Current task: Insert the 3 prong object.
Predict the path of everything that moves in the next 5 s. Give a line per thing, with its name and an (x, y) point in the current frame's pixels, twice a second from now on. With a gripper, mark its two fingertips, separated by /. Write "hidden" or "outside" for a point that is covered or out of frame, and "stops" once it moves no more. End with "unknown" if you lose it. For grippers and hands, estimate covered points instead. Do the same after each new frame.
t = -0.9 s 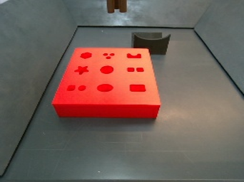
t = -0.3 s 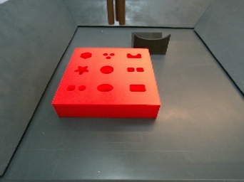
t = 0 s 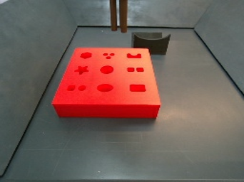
brown three-prong peg: (119, 7) (126, 6) (132, 4) (134, 9) (133, 11) (131, 13) (128, 15) (124, 20) (119, 24) (119, 30) (114, 26)
gripper: outside outside outside outside (131, 4)/outside (126, 5)/(130, 1) (123, 7)/(131, 3) (113, 17)/(121, 13) (114, 20)/(119, 15) (116, 28)/(116, 22) (114, 23)/(110, 18)

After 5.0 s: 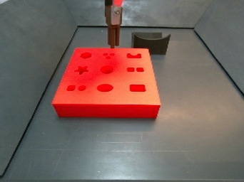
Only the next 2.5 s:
brown three-prong peg: (114, 26) (114, 36) (112, 32) (109, 33) (108, 38) (109, 48)
gripper: (114, 23)/(110, 18) (116, 33)/(109, 28) (114, 29)/(107, 24) (111, 31)/(105, 26) (111, 37)/(104, 32) (112, 48)/(106, 42)

